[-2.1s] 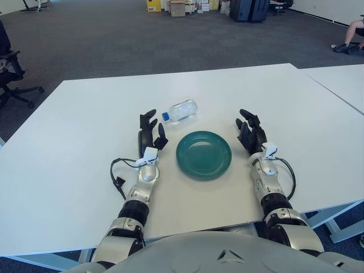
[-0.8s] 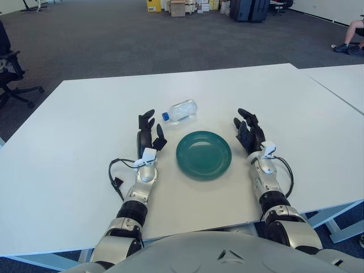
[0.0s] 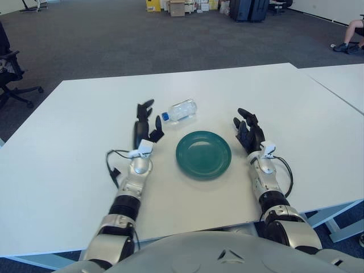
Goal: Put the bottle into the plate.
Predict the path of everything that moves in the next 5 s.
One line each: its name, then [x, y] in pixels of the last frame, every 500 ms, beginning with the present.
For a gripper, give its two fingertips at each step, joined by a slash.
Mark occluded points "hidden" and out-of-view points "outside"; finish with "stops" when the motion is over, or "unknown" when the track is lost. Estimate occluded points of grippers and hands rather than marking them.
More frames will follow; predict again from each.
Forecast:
left gripper: [158, 116]/[153, 100] [151, 63]/[131, 31] [165, 47]/[144, 9] [189, 57]/[177, 23] [187, 84]/[185, 57] [179, 94]/[175, 74] [171, 104]/[165, 84] [169, 113]/[162, 92] [177, 117]/[171, 94] [185, 115]/[180, 91] [186, 112]/[183, 86]

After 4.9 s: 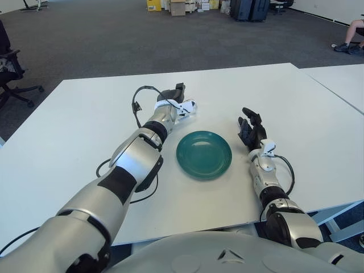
clear plastic bottle with blue cap: [181, 111] [181, 111] [181, 111] [181, 111] [184, 112] [189, 112] [193, 113] [194, 113] [195, 115] [197, 116] [198, 118]
left gripper: [187, 113]/[183, 87] [185, 110]/[183, 83] [181, 112]/[179, 86] [182, 119]/[179, 96] [184, 123]/[181, 101] [188, 125]/[187, 102] [192, 126]/[191, 102] [193, 127]/[193, 103] [194, 128]/[193, 104] [194, 128]/[193, 106] [195, 128]/[193, 108]
right gripper: [239, 118]/[243, 109] [239, 117]/[243, 108] [241, 118]/[245, 109] [243, 120]/[247, 111] [244, 121]/[248, 112] [244, 121]/[249, 112] [246, 121]/[250, 112] [245, 121]/[250, 112] [244, 120]/[249, 112] stops

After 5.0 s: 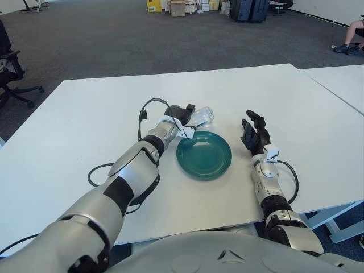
clear plastic bottle with blue cap: [198, 118] [200, 120] [194, 121] [190, 122] [191, 122] [194, 122] [189, 121] [178, 121] [172, 120] stops
left gripper: [195, 128]/[193, 108] [196, 129]/[194, 109] [187, 131]/[188, 110] [183, 130]/[184, 109] [184, 130]/[186, 109] [187, 130]/[188, 109] [182, 130]/[183, 109] [171, 128]/[173, 108] [165, 120]/[168, 94] [167, 111]/[173, 76] [170, 115]/[178, 80]

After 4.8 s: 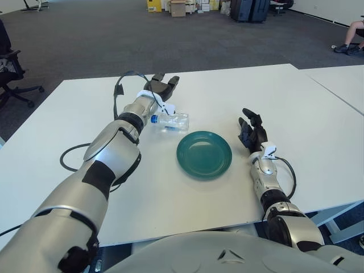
clear plastic bottle with blue cap: [171, 121] [171, 121] [171, 121] [171, 121] [174, 122] [176, 123] [181, 123] [186, 124] [188, 124] stops
green round plate: [204, 155] [204, 155] [204, 155] [204, 155] [204, 155] [204, 155] [206, 157] [208, 159] [209, 160] [209, 161] [210, 164]
left gripper: [169, 113]/[177, 77] [171, 118]/[178, 83] [169, 124]/[179, 90] [164, 132]/[176, 100] [171, 136]/[179, 104] [173, 135]/[180, 104] [179, 136]/[186, 105] [185, 137]/[190, 106] [187, 137]/[192, 109] [187, 137]/[193, 111] [188, 138]/[196, 113]
right gripper: [239, 118]/[243, 109] [240, 118]/[243, 109] [240, 118]/[243, 109] [241, 118]/[245, 110] [241, 120]/[245, 111] [244, 122]/[249, 113] stops

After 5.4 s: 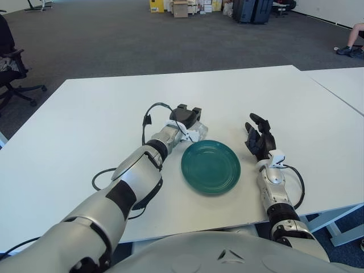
clear plastic bottle with blue cap: [192, 126] [190, 127] [187, 127] [179, 122] [174, 114] [180, 94] [190, 85] [201, 87] [210, 98] [209, 129] [201, 149]
left gripper: [188, 139]/[199, 115] [186, 140]/[198, 118] [183, 139]/[196, 118] [175, 136]/[186, 113] [169, 128]/[178, 104] [176, 110]/[183, 84] [185, 101]/[196, 76] [193, 102]/[211, 79] [199, 112]/[224, 92] [196, 137]/[224, 127] [186, 152]/[215, 149]

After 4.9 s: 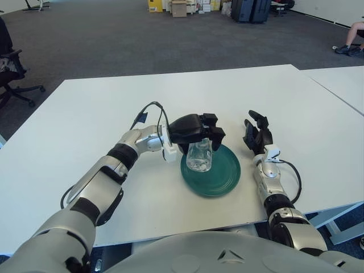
clear plastic bottle with blue cap: [201, 150] [200, 146] [204, 145] [207, 145] [208, 142] [210, 142] [211, 150] [210, 156] stops
left gripper: [187, 153]/[216, 150] [185, 150]/[214, 146] [190, 149]/[219, 146] [194, 149]/[222, 145] [196, 146]/[223, 143] [198, 146]/[224, 142] [199, 153]/[226, 150] [197, 156]/[225, 157] stops

